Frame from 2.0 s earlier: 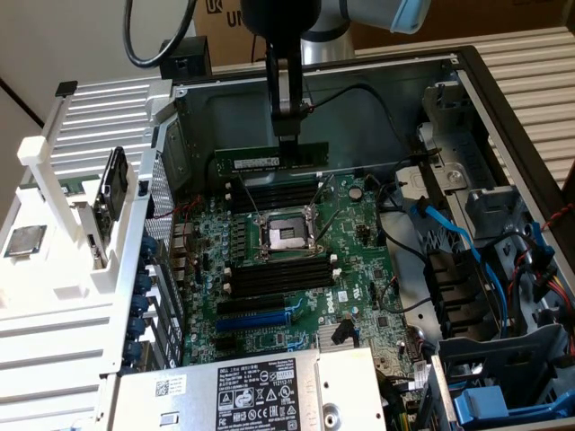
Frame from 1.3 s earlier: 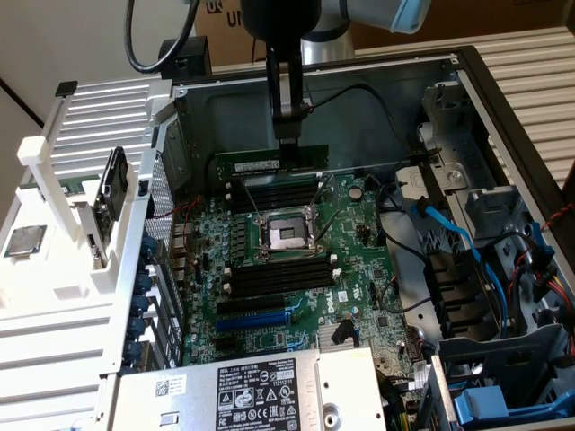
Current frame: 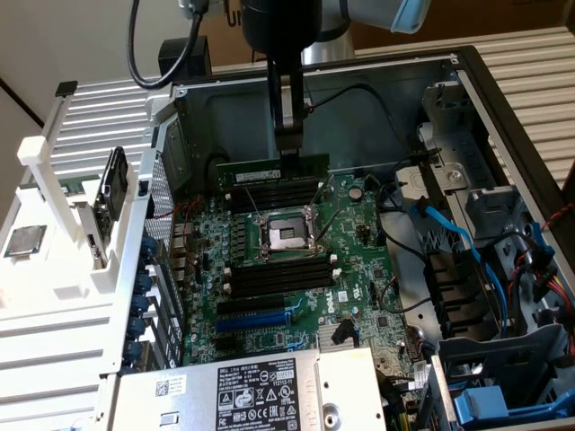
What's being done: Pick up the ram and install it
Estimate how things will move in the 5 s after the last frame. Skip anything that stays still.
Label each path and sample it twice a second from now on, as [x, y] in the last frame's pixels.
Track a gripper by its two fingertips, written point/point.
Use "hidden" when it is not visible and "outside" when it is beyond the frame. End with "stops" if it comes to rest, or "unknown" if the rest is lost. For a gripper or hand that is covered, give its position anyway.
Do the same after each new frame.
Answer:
green RAM stick: [274, 171] [274, 174] [274, 177] [275, 180] [275, 182] [275, 184] [276, 187] [278, 189] [278, 196] [278, 202] [278, 208]
black two-finger gripper: [290, 168]/[289, 163] [290, 172]/[289, 167] [291, 175]/[290, 170] [291, 177]/[290, 172] [291, 179]/[290, 175] [292, 182]/[291, 177] [293, 184]/[292, 180] [295, 187]/[294, 182] [294, 193]/[294, 189] [294, 199]/[293, 195] [294, 205]/[293, 201]

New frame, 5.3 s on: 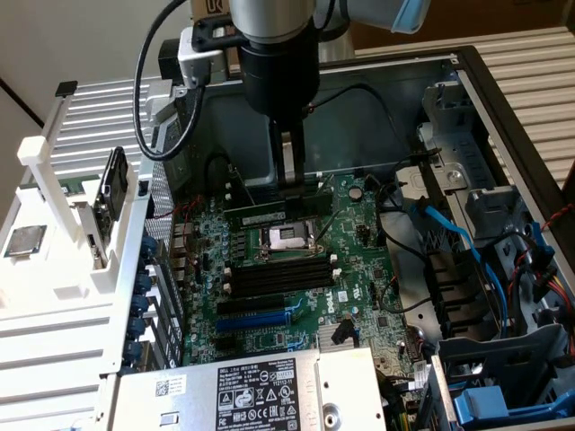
green RAM stick: [279, 212] [279, 220] [279, 226] [279, 233] [280, 236] [280, 239] [280, 244] [280, 248] [281, 251] stops
black two-finger gripper: [294, 209]/[293, 205] [293, 216]/[292, 212] [293, 223]/[292, 219] [294, 230]/[293, 225] [294, 233]/[293, 229] [294, 236]/[293, 232] [295, 241]/[294, 237] [295, 245]/[294, 241] [296, 248]/[295, 244] stops

